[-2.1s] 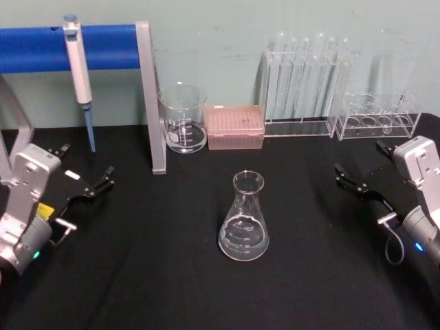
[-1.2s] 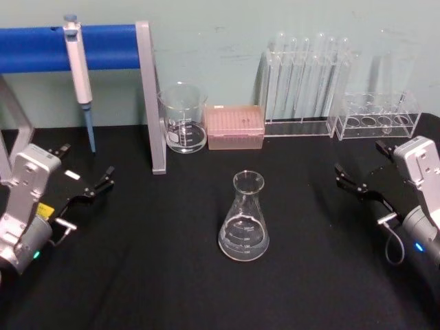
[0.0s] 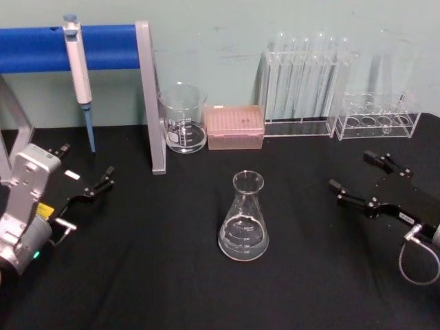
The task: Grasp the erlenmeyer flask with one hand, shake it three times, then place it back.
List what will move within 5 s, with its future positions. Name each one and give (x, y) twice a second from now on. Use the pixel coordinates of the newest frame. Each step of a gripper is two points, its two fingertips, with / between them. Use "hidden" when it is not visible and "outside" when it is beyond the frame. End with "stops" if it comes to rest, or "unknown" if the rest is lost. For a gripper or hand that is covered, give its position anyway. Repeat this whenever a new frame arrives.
robot's right gripper: (335, 185)/(368, 157) (307, 205)/(333, 171) (283, 216)/(304, 181) (259, 220)/(278, 185) (244, 214)/(263, 182) (238, 210)/(257, 178) (236, 210)/(255, 178) (235, 209)/(254, 176) (235, 209)/(255, 176) (236, 208)/(253, 178) (239, 200)/(249, 184)

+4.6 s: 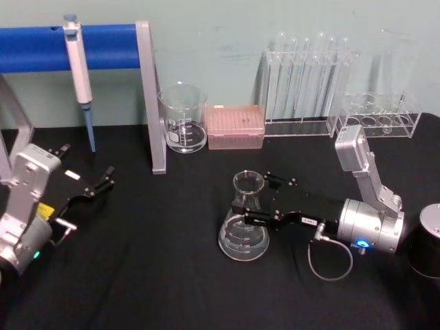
glass erlenmeyer flask: (245, 219) (248, 214) (252, 208) (268, 187) (302, 143) (315, 132) (294, 137) (253, 148) (218, 167) (258, 151) (313, 132)
robot's right gripper: (236, 206)/(252, 179) (240, 200)/(249, 185) (240, 200)/(249, 185) (263, 160)/(276, 148) (304, 113)/(322, 104) (317, 108)/(336, 100) (306, 111)/(325, 102) (247, 128)/(262, 115) (207, 151)/(219, 134) (229, 135)/(243, 120) (326, 107)/(344, 99)

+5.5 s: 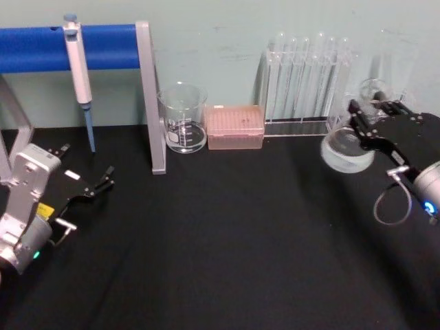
glass erlenmeyer flask: (355, 130) (284, 137) (250, 146) (228, 151) (305, 127) (358, 121) (320, 134) (262, 151) (248, 158) (245, 163) (247, 179)
robot's right gripper: (355, 107)/(376, 100) (280, 115)/(297, 104) (220, 132)/(234, 117) (225, 129)/(240, 115) (303, 102)/(321, 92) (373, 96)/(393, 90) (331, 101)/(350, 93) (253, 129)/(268, 117) (245, 138)/(260, 126) (243, 141)/(257, 129) (244, 155)/(257, 142)

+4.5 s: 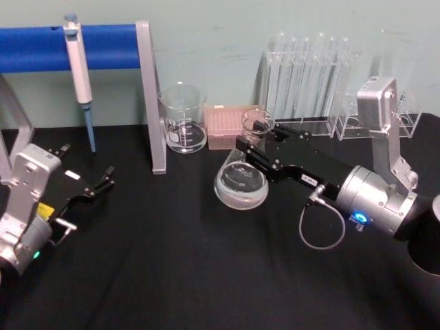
glass erlenmeyer flask: (245, 163) (247, 179) (249, 194) (250, 205) (249, 211) (249, 214) stops
robot's right gripper: (243, 141)/(257, 129) (244, 155)/(257, 142) (245, 175)/(257, 161) (244, 185)/(256, 172) (243, 191)/(255, 178) (242, 196)/(253, 182) (242, 197)/(253, 184) (241, 197)/(252, 184) (241, 197)/(252, 184) (236, 205)/(257, 180) (236, 206)/(259, 178)

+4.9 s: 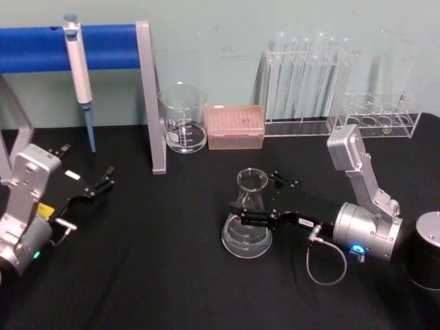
robot's right gripper: (236, 207)/(259, 178) (235, 206)/(259, 177) (237, 212)/(260, 182) (256, 220)/(278, 190) (291, 195)/(317, 168) (309, 146)/(345, 125) (314, 159)/(352, 144) (315, 176)/(352, 163) stops

